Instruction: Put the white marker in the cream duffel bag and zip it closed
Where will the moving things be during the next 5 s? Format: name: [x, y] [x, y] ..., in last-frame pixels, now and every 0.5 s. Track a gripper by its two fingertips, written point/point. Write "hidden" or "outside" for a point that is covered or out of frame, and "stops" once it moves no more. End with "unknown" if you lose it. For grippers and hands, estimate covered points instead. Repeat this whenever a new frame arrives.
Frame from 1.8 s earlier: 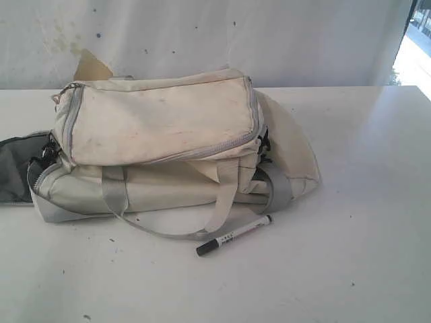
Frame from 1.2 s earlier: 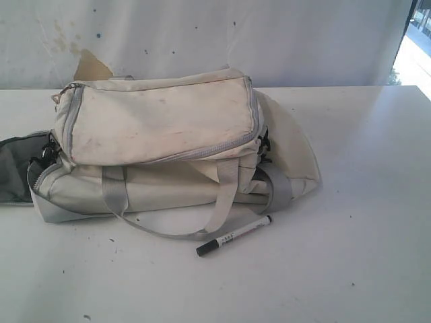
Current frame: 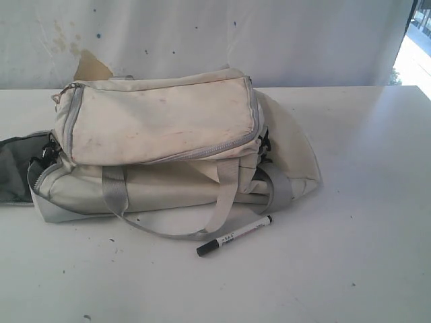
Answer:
robot's left gripper: outside outside outside outside outside/[0, 86] outside/[36, 91] [39, 96]/[65, 90] [37, 94]/[60, 103] [40, 98]/[59, 114] [54, 92]/[72, 111] [65, 97]/[73, 105]
robot's right gripper: outside outside outside [398, 98]/[425, 98] [336, 116]/[360, 115] [323, 125]/[347, 123] [323, 135]/[346, 134] stops

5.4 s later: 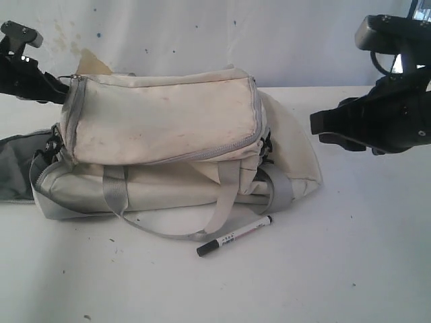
white marker: [234, 236] [237, 239] [240, 243] [243, 248] [244, 249] [244, 249] [244, 249] [242, 246] stops
cream duffel bag: [171, 146] [173, 151] [176, 154] [180, 158] stops
robot's left gripper: [61, 88]/[70, 93] [60, 105]/[69, 108] [62, 111]/[71, 114] [74, 117]/[82, 120] [72, 118]/[80, 122] [72, 119]/[80, 123] [74, 122]/[81, 126] [64, 129]/[71, 132] [55, 127]/[63, 130] [69, 128]/[78, 130] [74, 170]/[84, 172]
robot's right gripper: [318, 136]/[341, 136] [264, 115]/[283, 116] [186, 76]/[208, 79] [134, 86]/[156, 74] [136, 104]/[154, 85] [139, 106]/[155, 86] [146, 103]/[146, 103] [141, 88]/[142, 87] stops

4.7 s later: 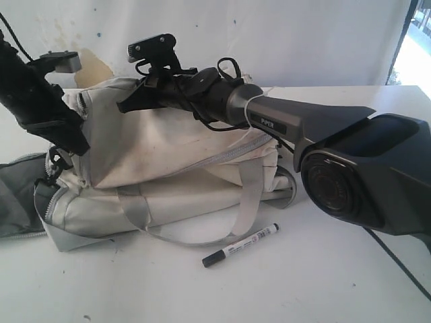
robot's left gripper: [76, 151]/[85, 154] [70, 195]/[80, 197] [91, 228]/[98, 230] [75, 200]/[102, 204] [50, 169]/[73, 170] [44, 152]/[83, 138] [69, 166]/[97, 153] [88, 151]/[90, 149] [91, 119]/[92, 117] [97, 107]/[98, 105] [99, 95]/[100, 93]
robot's right gripper: [141, 86]/[141, 86] [140, 87]/[141, 86] [137, 90]/[138, 90] [109, 85]/[134, 81] [142, 116]/[157, 113] [137, 141]/[149, 136] [143, 158]/[156, 151] [125, 174]/[138, 167] [58, 163]/[92, 157] [38, 167]/[75, 163] [62, 164]/[96, 162]

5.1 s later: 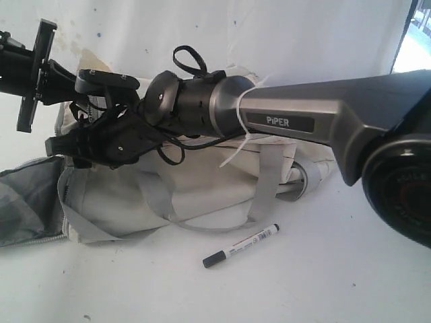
cream duffel bag: [183, 153] [183, 153] [183, 152] [183, 152] [183, 152] [183, 154] [183, 155] [179, 157] [175, 159] stops
robot's left gripper: [99, 95]/[100, 93] [99, 95]/[100, 93] [99, 95]/[100, 93] [100, 94]/[100, 92] [100, 91]/[100, 89] [97, 103]/[97, 101] [96, 106]/[97, 104] [74, 116]/[76, 114] [69, 124]/[71, 122] stops
robot's right gripper: [66, 161]/[100, 159] [90, 153]/[121, 153] [104, 168]/[131, 168] [89, 153]/[111, 154] [72, 143]/[94, 143] [91, 178]/[94, 177] [118, 191]/[120, 190] [160, 176]/[162, 175] [218, 154]/[220, 154] [264, 141]/[266, 141] [264, 144]/[272, 143]

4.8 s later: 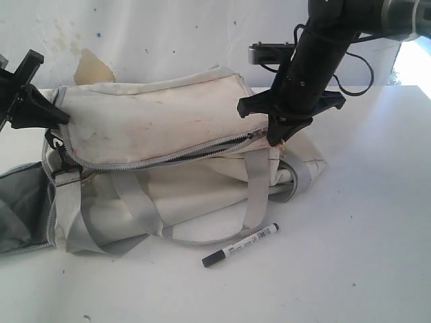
robot's left gripper: [69, 125]/[70, 123] [65, 128]/[71, 120] [46, 123]/[72, 99] [59, 180]/[88, 157] [69, 212]/[96, 186] [85, 183]/[107, 156] [67, 189]/[93, 164] [87, 185]/[97, 174] [110, 168]/[112, 166] [125, 87]/[125, 84] [115, 65]/[115, 62]
robot's right gripper: [271, 143]/[274, 143] [249, 146]/[278, 144] [253, 136]/[284, 133] [278, 142]/[302, 139] [296, 168]/[320, 162] [314, 195]/[339, 188] [316, 196]/[342, 190] [315, 195]/[341, 188] [315, 194]/[341, 188] [316, 196]/[342, 190] [296, 195]/[319, 185]

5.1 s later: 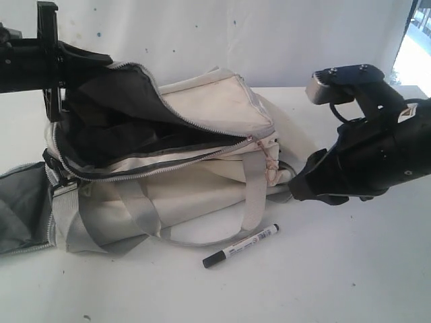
white marker: [241, 246] [241, 246] [241, 246] [241, 246] [236, 238] [240, 250] [240, 267] [216, 226] [188, 160] [183, 139] [182, 131]
robot's left gripper: [114, 65]/[114, 62] [108, 45]/[108, 42] [107, 37]/[107, 35] [106, 38]/[107, 35] [106, 38]/[107, 35] [106, 38]/[106, 35] [106, 38]/[106, 35] [107, 37]/[107, 35] [111, 36]/[111, 33] stops
robot's right gripper: [291, 192]/[313, 183] [262, 227]/[281, 216] [227, 235]/[248, 220] [237, 255]/[248, 231] [240, 249]/[247, 229] [243, 261]/[245, 253] [248, 289]/[250, 281] [221, 243]/[224, 236] [178, 167]/[183, 159] [177, 137]/[180, 128] [169, 131]/[171, 122]

